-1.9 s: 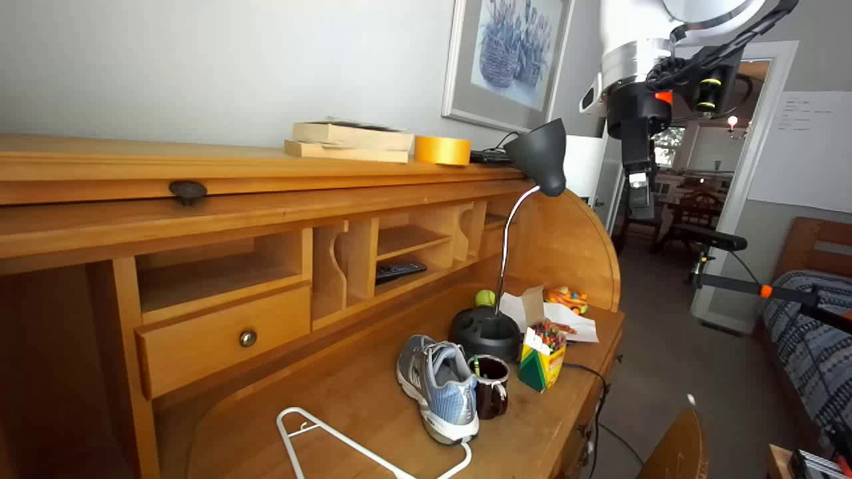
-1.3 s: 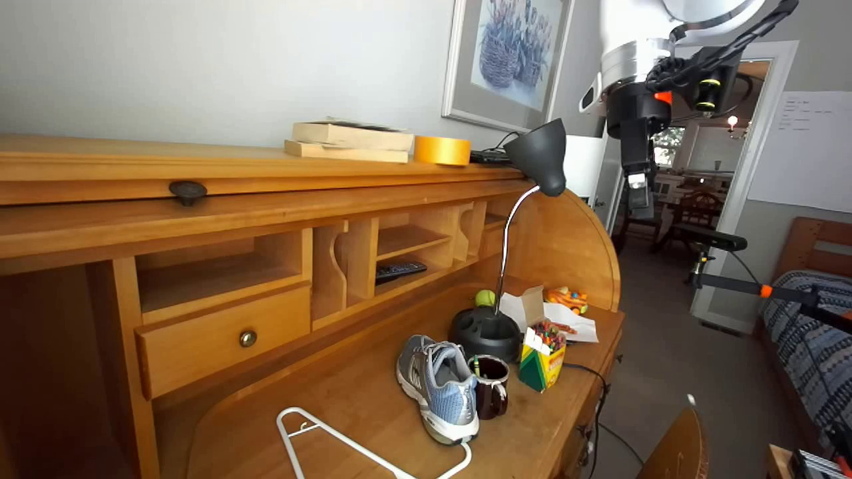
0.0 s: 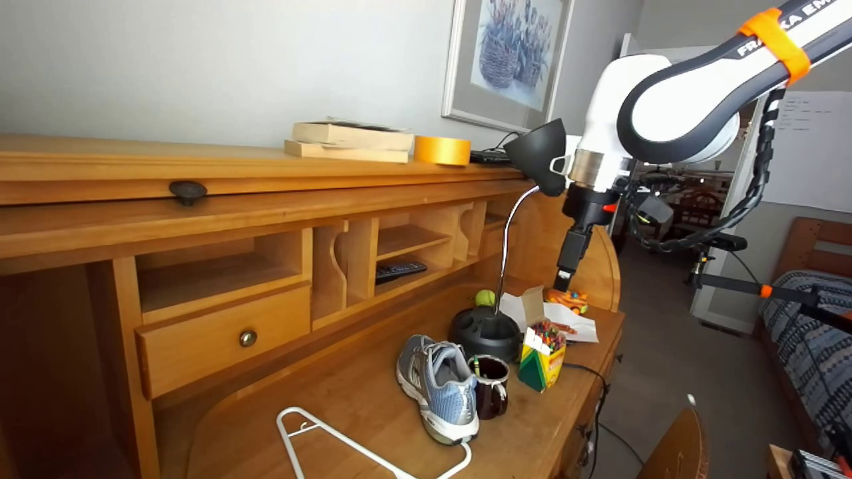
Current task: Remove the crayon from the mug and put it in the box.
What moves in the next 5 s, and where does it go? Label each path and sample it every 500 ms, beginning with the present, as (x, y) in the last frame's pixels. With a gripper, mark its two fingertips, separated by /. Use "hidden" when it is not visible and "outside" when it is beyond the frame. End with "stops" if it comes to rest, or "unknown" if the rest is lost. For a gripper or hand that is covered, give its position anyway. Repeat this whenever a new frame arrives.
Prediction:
gripper: (568, 273)/(561, 290) (566, 277)/(559, 294) (561, 304)/(548, 321) (552, 330)/(534, 348) (537, 339)/(515, 354) (530, 344)/(507, 357) (519, 357)/(505, 365) (522, 352)/(499, 365) (510, 355)/(499, 361) (510, 356)/(499, 363) (518, 350)/(496, 364)

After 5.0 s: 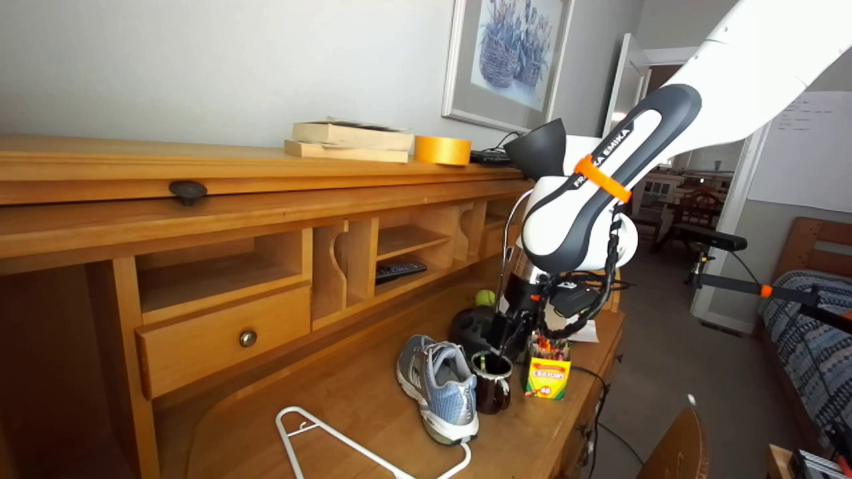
green crayon: (486, 377) (486, 377) (487, 379) (495, 387) (512, 397) (526, 398) stops
dark brown mug: (491, 382) (491, 382) (493, 384) (499, 394) (517, 405) (531, 406) stops
gripper: (518, 350)/(496, 364) (515, 353)/(495, 367) (507, 364)/(499, 370) (507, 374)/(506, 375) (522, 384)/(522, 386) (533, 380)/(532, 382) (538, 374)/(537, 380) (544, 360)/(538, 384) (537, 341)/(528, 368) (532, 342)/(522, 369) (527, 353)/(519, 372)

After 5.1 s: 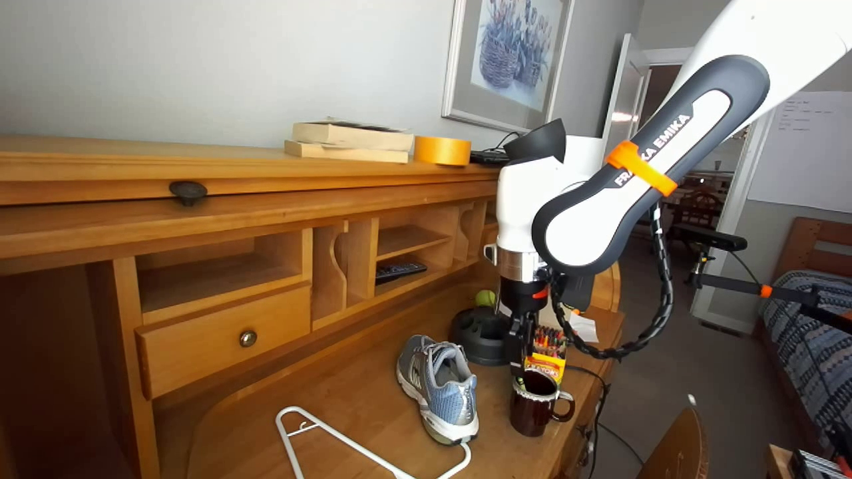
gripper: (526, 354)/(518, 373) (525, 360)/(519, 378) (526, 365)/(521, 380) (528, 367)/(523, 380) (529, 363)/(523, 378) (531, 365)/(524, 379) (537, 372)/(531, 385) stops

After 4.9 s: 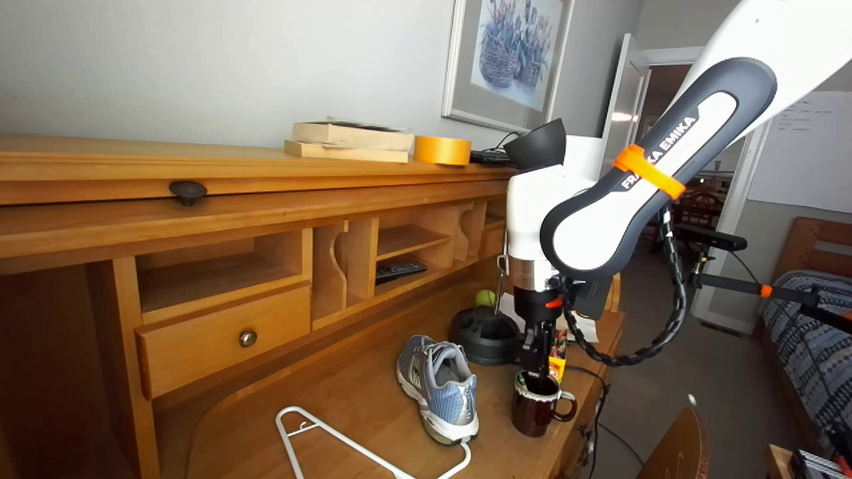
gripper: (542, 372)/(537, 384) (543, 375)/(538, 387) (542, 376)/(538, 388) (537, 373)/(533, 386) (535, 373)/(531, 386) (534, 374)/(531, 385) (533, 375)/(531, 384) (530, 371)/(526, 383) (526, 370)/(523, 379) (523, 367)/(520, 377) (521, 371)/(521, 372)

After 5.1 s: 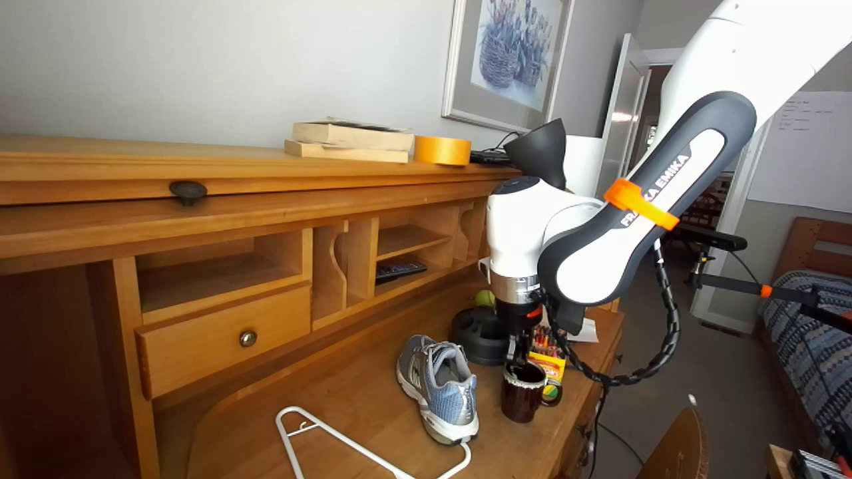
gripper: (521, 371)/(521, 371) (521, 366)/(519, 370) (520, 358)/(517, 367) (517, 354)/(514, 364) (513, 354)/(511, 362) (507, 358)/(505, 364) (508, 364)/(506, 370) stops

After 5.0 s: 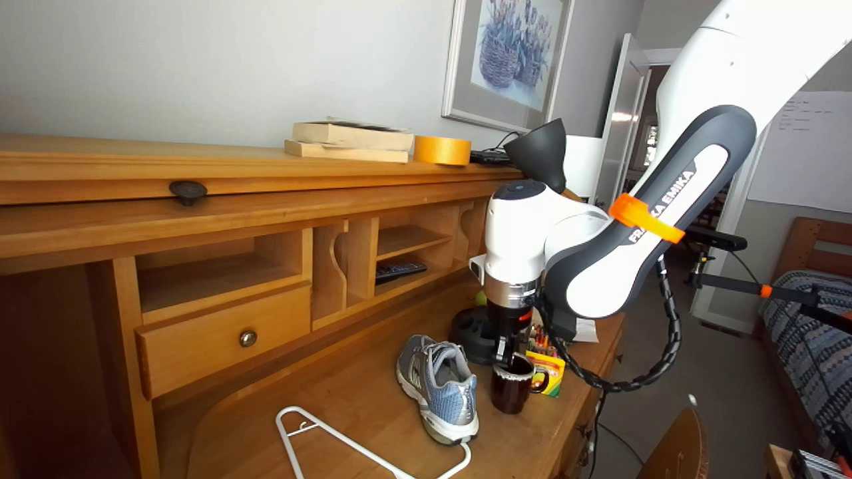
green crayon: (507, 377) (504, 369) (504, 355) (506, 340) (507, 324) (527, 321) (549, 319) (566, 319) (558, 323) (551, 327) (549, 330)
gripper: (504, 366)/(504, 370) (502, 356)/(501, 360) (497, 338)/(496, 341) (496, 318)/(494, 321) (507, 308)/(505, 311) (531, 312)/(530, 315) (557, 302)/(555, 305) (568, 302)/(566, 305) (561, 302)/(559, 304) (554, 314)/(551, 316) (551, 318)/(549, 320)

